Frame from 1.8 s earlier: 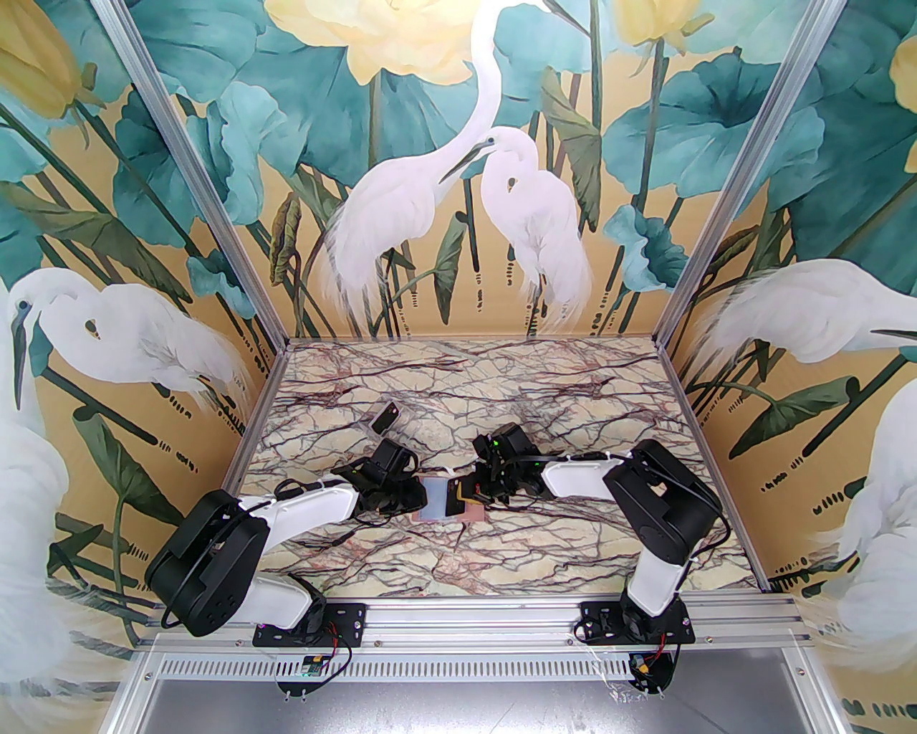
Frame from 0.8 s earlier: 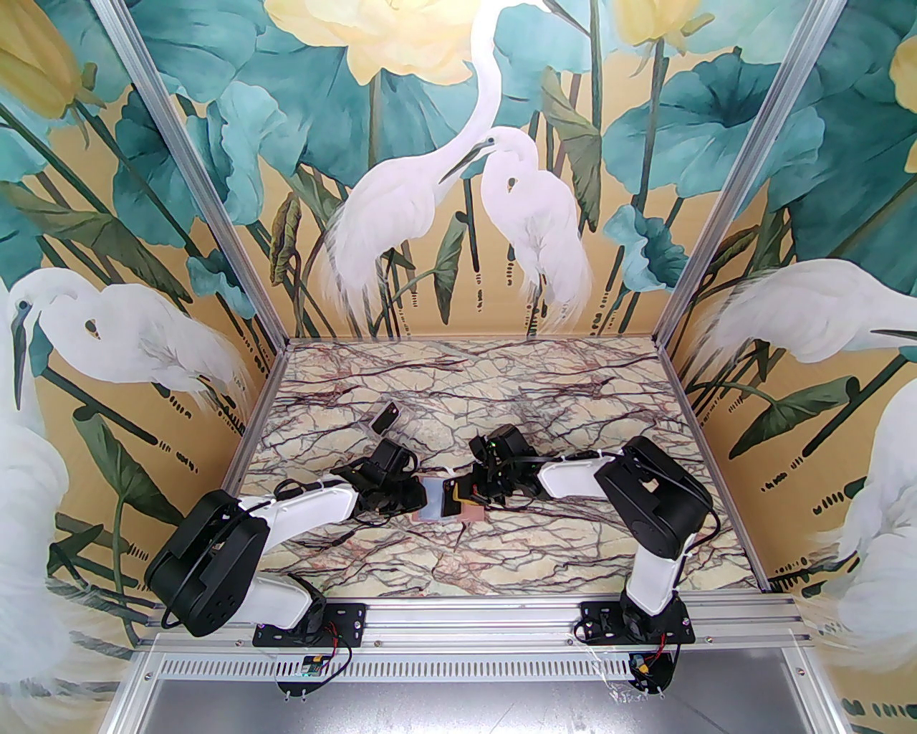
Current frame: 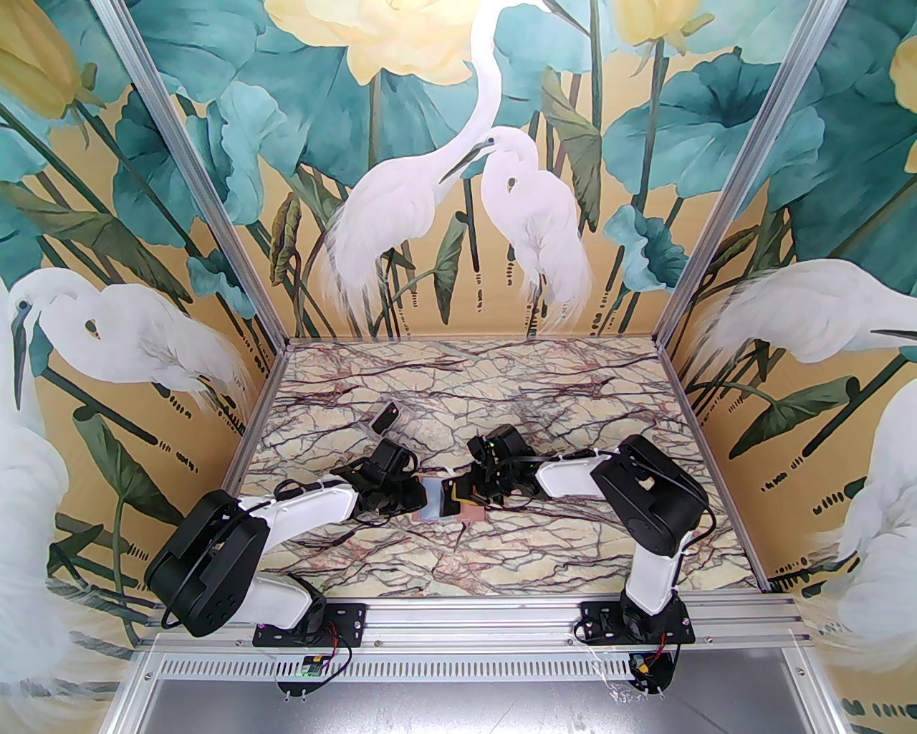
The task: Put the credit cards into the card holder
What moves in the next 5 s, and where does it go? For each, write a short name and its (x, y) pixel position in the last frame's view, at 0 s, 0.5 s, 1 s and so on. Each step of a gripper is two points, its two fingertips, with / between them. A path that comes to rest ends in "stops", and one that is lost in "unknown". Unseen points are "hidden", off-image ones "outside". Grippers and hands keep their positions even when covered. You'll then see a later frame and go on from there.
black credit card: (451, 497) (453, 496) (453, 497) (453, 497) (451, 497) (449, 497) (445, 496) (441, 496) (438, 497) stops
right gripper: (454, 496)/(454, 490) (467, 500)/(450, 486) (471, 502)/(460, 492) (473, 500)/(466, 492) (470, 499)/(464, 491) (468, 497)/(462, 490) (465, 496)/(458, 490) (462, 496)/(454, 490) stops

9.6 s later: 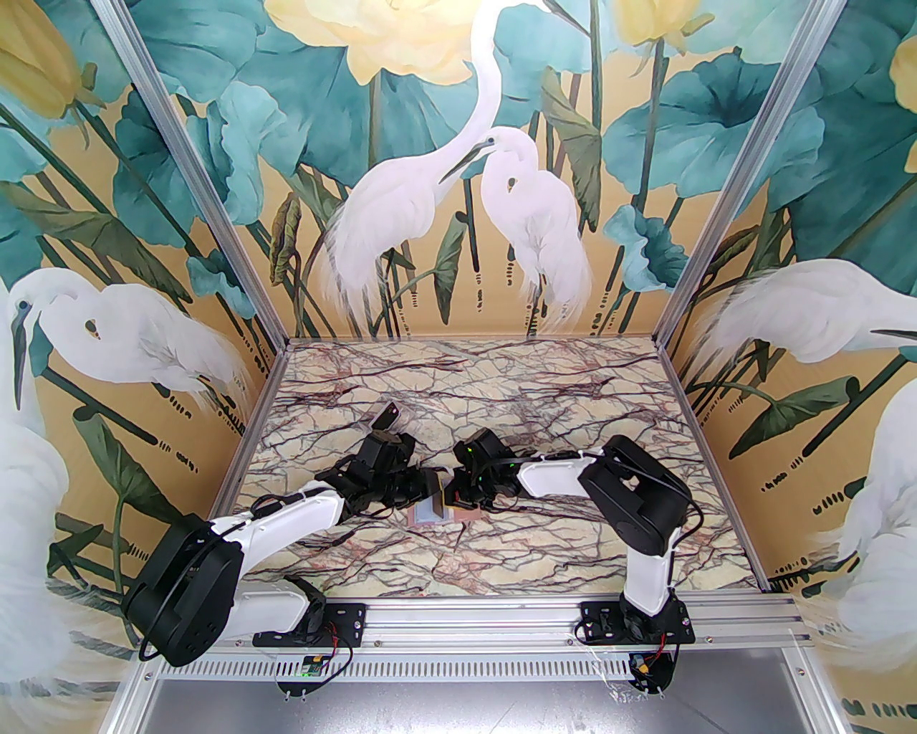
black credit card: (437, 496) (449, 495) (458, 497) stops
left gripper: (434, 492)/(433, 477) (446, 489)/(443, 475) (461, 487)/(457, 473) (434, 475)/(431, 462) (402, 427)/(399, 414) (390, 412)/(394, 399) (387, 416)/(396, 404) stops
right gripper: (453, 506)/(444, 499) (461, 500)/(454, 493) (479, 496)/(473, 489) (466, 495)/(459, 488) (460, 496)/(453, 488) (479, 496)/(474, 488) (493, 494)/(489, 486) stops

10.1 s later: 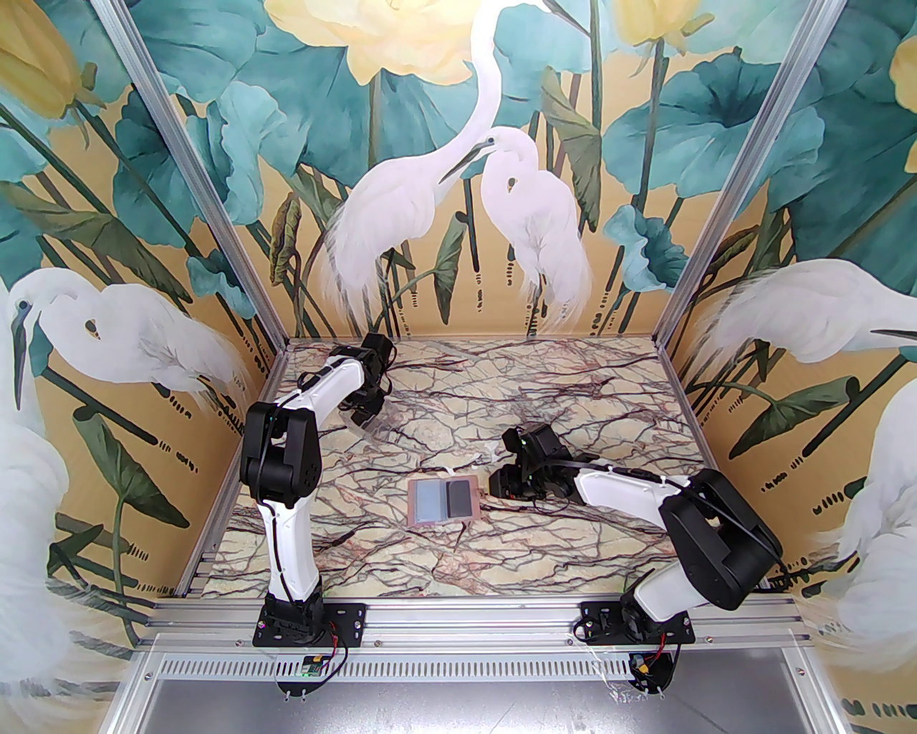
black credit card: (364, 411) (364, 400) (362, 394) (397, 416) (447, 447) (451, 450) (453, 453) (453, 454) (457, 457) (463, 486) (454, 486)
left gripper: (371, 413)/(374, 410) (367, 406)/(370, 403) (364, 400)/(367, 397) (393, 417)/(393, 413) (436, 452)/(436, 447) (440, 454)/(440, 450) (441, 458)/(441, 453) (440, 460)/(440, 453) (423, 453)/(421, 442) (397, 503)/(411, 483) (401, 505)/(415, 490)
right gripper: (493, 495)/(489, 486) (493, 495)/(489, 486) (493, 495)/(489, 486) (493, 475)/(490, 464) (476, 459)/(476, 450) (464, 460)/(464, 452) (460, 456)/(460, 452) (460, 457)/(460, 453) (463, 459)/(463, 456) (468, 486)/(468, 482) (460, 487)/(460, 483)

